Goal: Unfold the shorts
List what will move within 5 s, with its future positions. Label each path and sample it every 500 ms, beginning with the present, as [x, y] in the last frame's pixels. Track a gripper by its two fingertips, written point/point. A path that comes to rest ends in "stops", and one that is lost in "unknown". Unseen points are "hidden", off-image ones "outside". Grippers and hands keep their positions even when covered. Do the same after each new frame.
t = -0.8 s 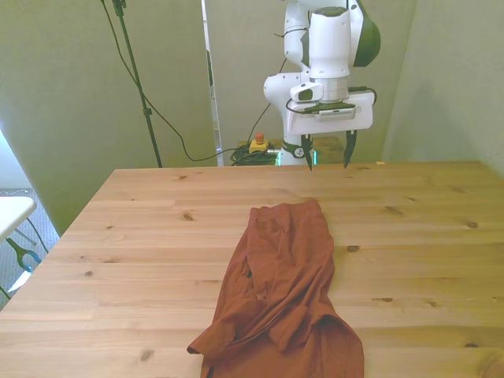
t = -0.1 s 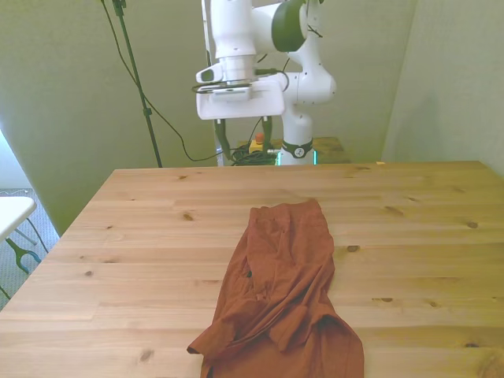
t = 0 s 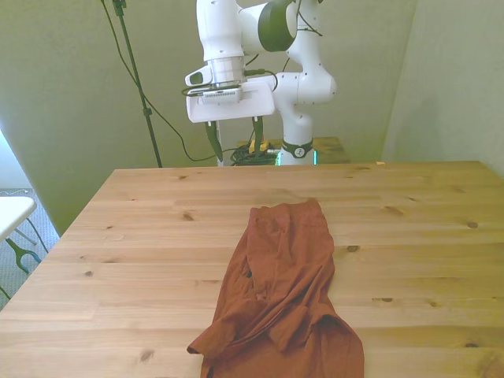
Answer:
gripper: [224, 157]/[256, 156] [216, 179]/[247, 175] [227, 199]/[254, 186] [240, 212]/[264, 195] [257, 217]/[281, 198] [260, 213]/[277, 199] [259, 211]/[267, 204] [257, 212]/[257, 211] [236, 199]/[236, 199] [265, 190]/[265, 190] [309, 176]/[309, 176]

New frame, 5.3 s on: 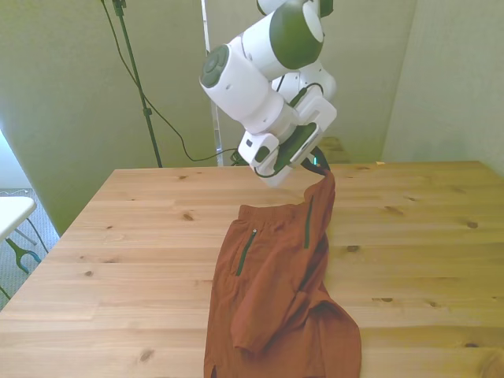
rust-orange shorts: [278, 292] [284, 288] [284, 288] [284, 288] [284, 288] [284, 288] [284, 288] [284, 288] [295, 288] [309, 288] [320, 288]
gripper: [325, 172]/[325, 172] [354, 173]/[359, 165] [281, 219]/[304, 205] [240, 283]/[286, 282] [238, 287]/[278, 305] [241, 295]/[282, 312] [246, 298]/[270, 308] [260, 294]/[265, 295] [303, 275]/[303, 275] [389, 257]/[389, 257] [432, 266]/[432, 266]

